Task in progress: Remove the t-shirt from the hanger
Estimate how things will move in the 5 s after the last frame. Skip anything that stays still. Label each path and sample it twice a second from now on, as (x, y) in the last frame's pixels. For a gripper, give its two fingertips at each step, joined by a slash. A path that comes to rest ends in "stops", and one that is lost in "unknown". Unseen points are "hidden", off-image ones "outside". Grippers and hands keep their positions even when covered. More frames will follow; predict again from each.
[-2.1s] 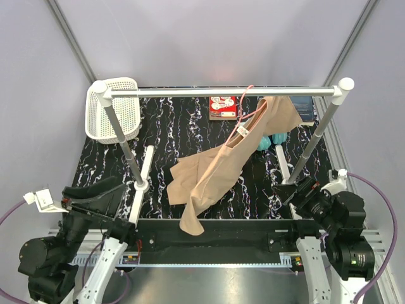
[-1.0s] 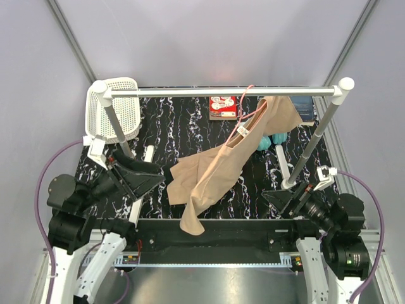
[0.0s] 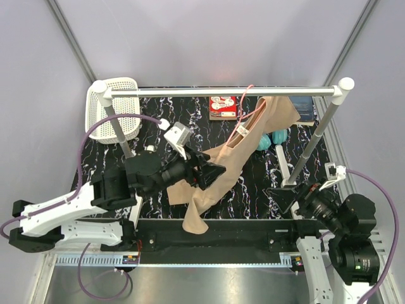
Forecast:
tan t-shirt: (227, 160) (228, 160) (221, 158) (215, 161) (213, 167) (211, 183) (207, 190) (206, 194) stops
pink wire hanger: (237, 139) (237, 139) (225, 134) (216, 136) (207, 147) (210, 163) (204, 169) (204, 173) (206, 174) (210, 173) (216, 169)
robot's left gripper: (210, 157)/(225, 167) (220, 152)/(226, 156) (215, 150)/(217, 151) (207, 151)/(208, 152) (191, 171)/(192, 173) (196, 179)/(197, 181) (190, 183)/(192, 184) (191, 186)/(193, 187) (195, 189)/(196, 190) (178, 185)/(192, 194) (166, 191)/(178, 200)
robot's right gripper: (269, 189)/(284, 186) (271, 179)/(288, 175) (271, 180)/(287, 176) (268, 181)/(284, 177) (259, 183)/(271, 179) (242, 200)/(253, 195) (217, 186)/(233, 177) (202, 155)/(220, 144) (198, 155)/(208, 148) (209, 149)/(210, 149) (222, 142)/(222, 141)

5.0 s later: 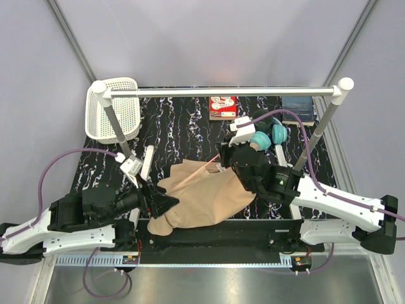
tan t-shirt: (205, 196) (204, 193) (199, 188) (194, 185) (196, 186) (202, 188) (208, 189) stops
pink wire hanger: (216, 169) (221, 165) (226, 159) (228, 156) (232, 156) (230, 177) (238, 206) (261, 215) (271, 214) (277, 214) (279, 214)
robot's left gripper: (166, 190)/(179, 200) (164, 195)/(176, 203) (160, 188)/(160, 189) (136, 181)/(137, 181) (134, 180)/(135, 180) (169, 175)/(169, 176) (195, 165)/(196, 165) (220, 163)/(221, 163) (206, 171)/(225, 181) (211, 177)/(219, 198) (214, 185)/(216, 205)
robot's right gripper: (221, 142)/(222, 142) (229, 138)/(230, 138) (243, 137)/(243, 137) (250, 138)/(251, 138) (254, 139)/(254, 139) (217, 150)/(218, 150) (235, 176)/(235, 175) (258, 182)/(258, 182) (268, 182)/(268, 182) (274, 182)/(275, 182) (276, 182)/(276, 182)

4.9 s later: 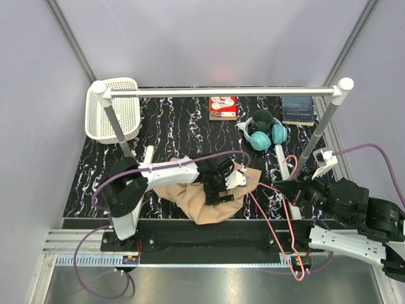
tan t-shirt: (208, 191) (210, 186) (208, 182) (193, 181) (183, 184) (176, 182) (159, 195) (148, 197) (127, 186) (110, 171) (110, 167)
pink wire hanger: (278, 214) (279, 215) (280, 215) (280, 215) (278, 214) (277, 213) (269, 210) (267, 209) (263, 208) stops
robot's left gripper: (215, 183)/(217, 204) (219, 184)/(221, 196) (219, 184)/(220, 185) (204, 170)/(206, 171) (185, 167)/(188, 167) (166, 168)/(169, 167) (148, 183)/(149, 181) (131, 189)/(132, 187) (112, 174)/(114, 173) (98, 161)/(99, 161) (91, 157)/(93, 157)
robot's right gripper: (275, 182)/(276, 182) (277, 183)/(278, 183) (278, 183)/(279, 183) (278, 183)/(279, 183) (277, 183)/(278, 183) (276, 183)/(277, 183) (269, 181)/(269, 180) (266, 179)/(267, 179) (263, 178)/(263, 178) (260, 179)/(260, 179) (258, 180)/(259, 180)

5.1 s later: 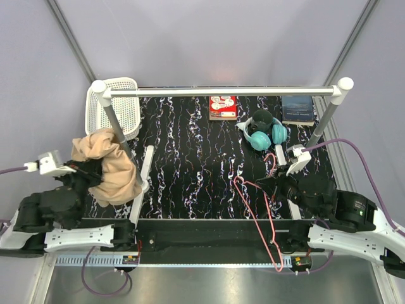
tan t-shirt: (109, 166) (114, 160) (98, 162) (102, 155) (101, 132) (88, 95) (102, 99) (113, 109) (119, 103) (116, 111) (114, 112)
pink wire hanger: (260, 208) (261, 208) (261, 208) (260, 208) (255, 208) (245, 206) (241, 207) (241, 206) (244, 206) (243, 206) (239, 204)
robot's left gripper: (97, 155)/(99, 155) (103, 151)/(106, 150) (93, 151)/(96, 149) (84, 150)/(86, 148) (79, 118)/(81, 116) (69, 86)/(70, 84) (90, 88)/(92, 87) (105, 96)/(107, 94) (111, 86)/(112, 85) (103, 107)/(113, 101) (100, 111)/(116, 99)
robot's right gripper: (258, 180)/(259, 180) (259, 180)/(259, 180) (259, 180)/(260, 180) (259, 181)/(259, 181) (252, 182)/(252, 181) (240, 180)/(240, 180) (235, 182)/(236, 181) (236, 182)/(237, 182) (239, 182)/(239, 182) (239, 182)/(239, 182) (232, 179)/(233, 179)

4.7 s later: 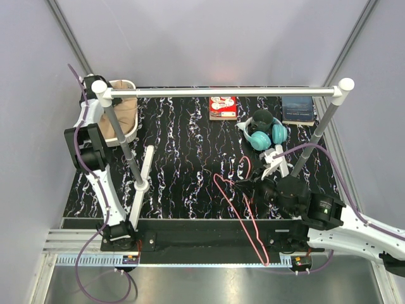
pink wire hanger: (242, 206) (236, 203) (233, 202) (234, 202) (236, 198) (239, 188) (237, 181) (240, 180) (252, 171) (255, 159) (254, 147)
robot's left gripper: (102, 112)/(117, 101) (97, 109)/(112, 96) (99, 147)/(108, 127) (92, 142)/(111, 133) (129, 160)/(145, 196) (172, 162)/(173, 177) (203, 184)/(201, 193) (235, 188)/(240, 191) (239, 191)/(243, 199) (211, 191)/(218, 198) (207, 195)/(218, 201)
robot's right gripper: (236, 182)/(237, 182) (231, 178)/(232, 178) (228, 176)/(228, 175) (231, 176)/(232, 176) (231, 175)/(231, 175) (239, 162)/(240, 161) (233, 155)/(233, 155) (235, 155)/(236, 155) (253, 151)/(253, 151) (255, 135)/(255, 134) (256, 121)/(257, 120)

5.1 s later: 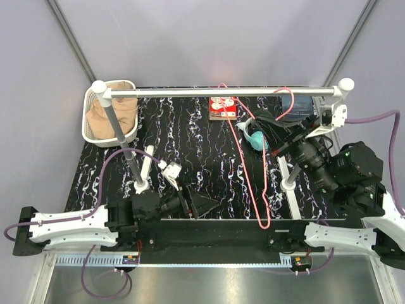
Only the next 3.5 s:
pink wire hanger: (254, 146) (251, 142) (251, 136) (254, 134) (264, 132) (256, 127) (253, 122) (242, 105)
robot's left gripper: (207, 196)/(218, 201) (207, 195)/(217, 201) (207, 196)/(217, 203) (207, 197)/(217, 204) (205, 198)/(216, 205) (205, 201)/(217, 209) (199, 203)/(211, 211) (198, 211)/(207, 221)
robot's right gripper: (258, 116)/(258, 116) (258, 109)/(259, 109) (260, 101)/(261, 101) (254, 111)/(255, 111) (254, 133)/(281, 126) (287, 185)/(297, 168) (255, 242)/(258, 228) (214, 234)/(222, 226)

